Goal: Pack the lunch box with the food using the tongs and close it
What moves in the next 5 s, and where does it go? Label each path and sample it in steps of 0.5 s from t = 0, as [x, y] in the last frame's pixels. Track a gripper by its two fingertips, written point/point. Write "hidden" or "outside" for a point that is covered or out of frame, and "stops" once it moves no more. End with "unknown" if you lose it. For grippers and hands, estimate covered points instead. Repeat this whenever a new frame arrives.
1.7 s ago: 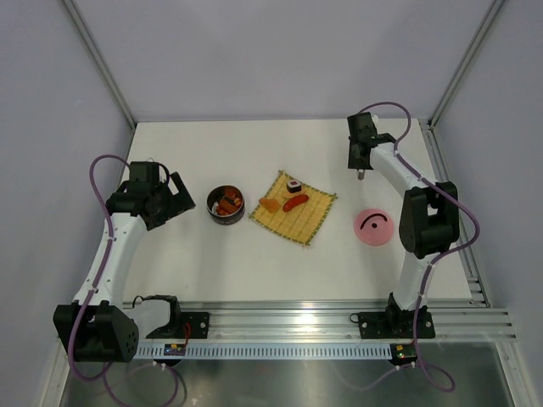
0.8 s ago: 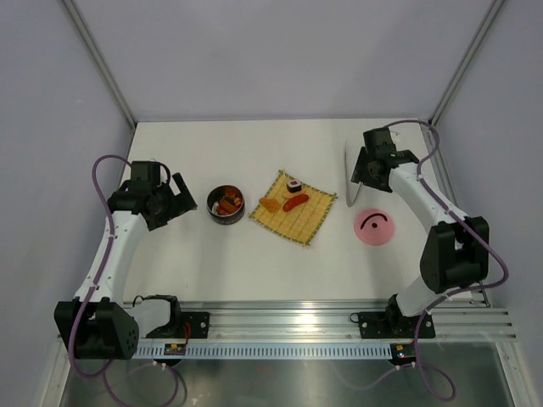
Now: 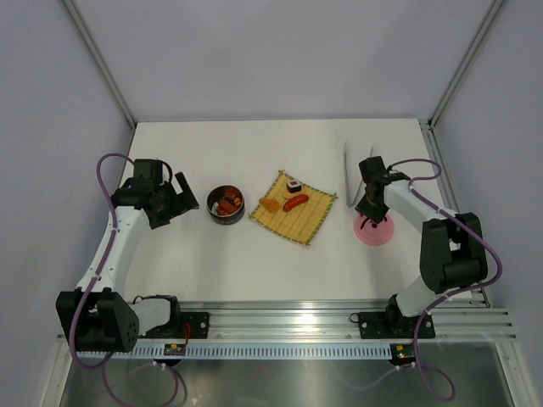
round pink lid: [374, 227] [349, 200] [292, 179] [253, 185] [239, 202] [246, 237] [248, 251] stops
robot's left gripper: [169, 220]/[196, 206] [170, 220]/[197, 206] [167, 221]/[194, 206] [155, 221]/[182, 203] [151, 221]/[179, 203] [153, 220]/[181, 203] [155, 222]/[183, 205] [195, 237]/[224, 227] [225, 251]/[253, 247] [236, 254]/[261, 244] [243, 258]/[260, 248]
robot's right gripper: [364, 215]/[372, 220] [370, 207]/[370, 207] [295, 179]/[295, 179] [240, 177]/[240, 177] [238, 203]/[238, 203] [251, 237]/[251, 237] [238, 256]/[251, 251] [282, 223]/[297, 222] [310, 217]/[325, 218] stops

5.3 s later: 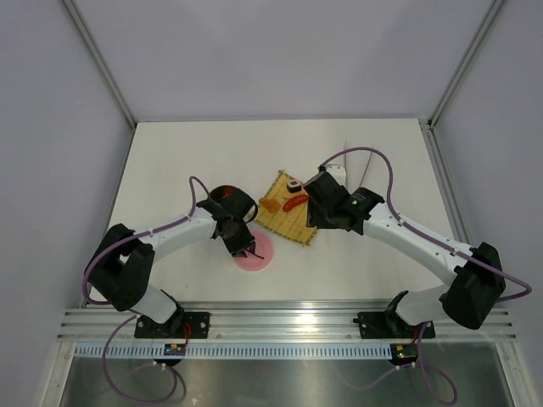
round pink lid: [253, 251] [249, 253] [249, 254] [244, 249] [244, 248] [246, 249] [246, 250] [241, 252] [251, 253] stops
robot's left gripper: [247, 254]/[253, 250] [239, 249]/[243, 248] [241, 247]/[242, 248] [240, 242]/[241, 242] [240, 242]/[241, 242] [243, 240]/[244, 241] [243, 242]/[244, 242] [238, 245]/[239, 245] [248, 245]/[249, 245] [254, 246]/[255, 246] [256, 246]/[257, 246]
robot's right gripper: [311, 220]/[326, 221] [309, 221]/[323, 221] [308, 223]/[321, 223] [308, 223]/[321, 223] [309, 225]/[322, 226] [307, 226]/[320, 226] [295, 246]/[295, 246] [272, 240]/[272, 240] [285, 253]/[285, 253] [279, 254]/[279, 254] [277, 252]/[277, 252]

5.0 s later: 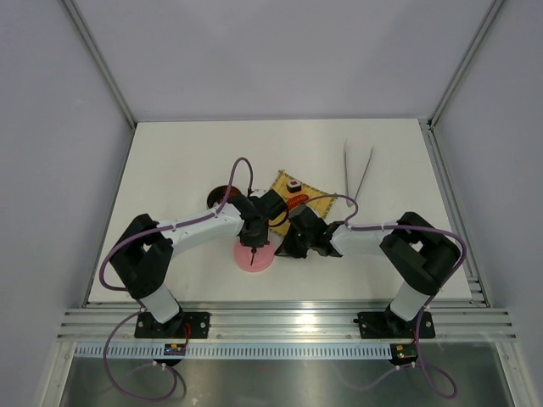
round pink lid: [254, 253] [256, 237] [237, 210] [230, 197] [224, 194] [224, 197] [225, 199] stops
robot's left gripper: [256, 246]/[257, 246] [257, 233]/[258, 233] [234, 201]/[235, 201] [227, 186]/[228, 186] [221, 185]/[222, 185] [222, 187]/[223, 187] [223, 190]/[224, 190] [223, 190]/[224, 190] [221, 192]/[222, 192] stops
robot's right gripper: [277, 252]/[277, 252] [304, 235]/[304, 235] [326, 236]/[326, 236] stops

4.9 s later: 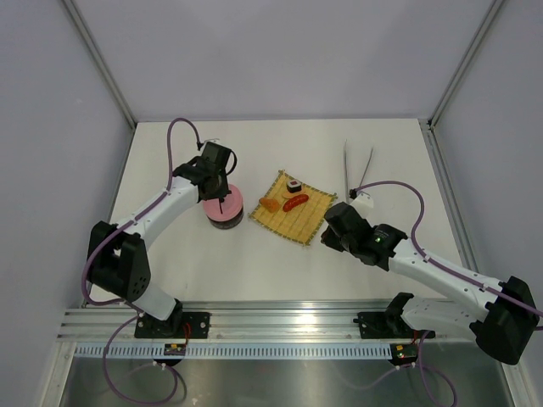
robot's left gripper: [219, 193]/[220, 192] [220, 195]/[221, 195] [221, 195]/[221, 195] [221, 194]/[222, 194] [223, 194]/[224, 194] [222, 196]/[227, 195] [213, 196]/[240, 194] [218, 200]/[240, 198] [216, 195]/[237, 192] [217, 202]/[241, 198] [210, 202]/[234, 197]

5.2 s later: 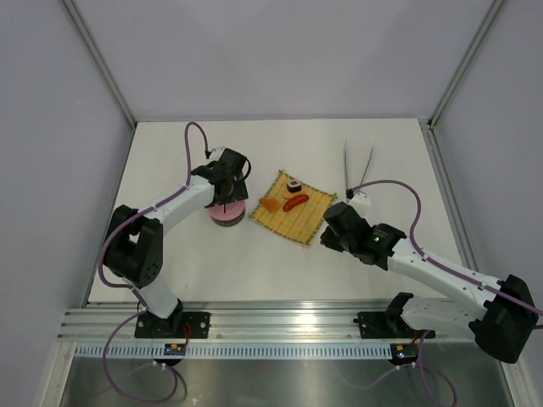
robot's left gripper: [215, 203]/[238, 198] [211, 200]/[234, 194] [212, 199]/[231, 195] [219, 199]/[227, 197] [223, 198]/[223, 198] [223, 200]/[223, 200] [218, 201]/[228, 200] [212, 203]/[235, 200] [218, 205]/[240, 202] [215, 198]/[238, 194] [212, 204]/[233, 199]

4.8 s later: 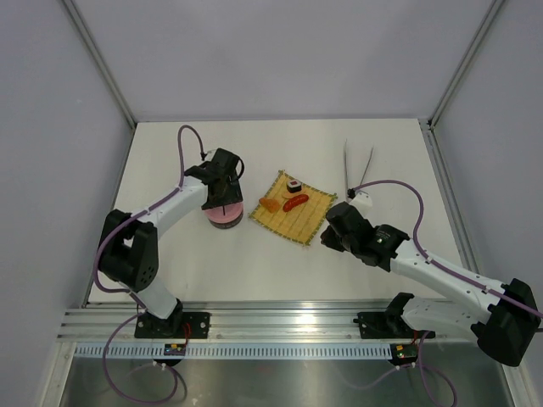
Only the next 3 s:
robot's left gripper: [213, 206]/[234, 201] [210, 202]/[231, 196] [212, 208]/[231, 202] [210, 211]/[230, 205] [210, 206]/[230, 201] [198, 185]/[224, 178] [187, 181]/[218, 174]
robot's right gripper: [323, 235]/[323, 235] [323, 236]/[323, 236] [322, 236]/[322, 236] [322, 235]/[322, 235] [322, 235]/[322, 235] [306, 227]/[332, 235] [303, 225]/[330, 234]

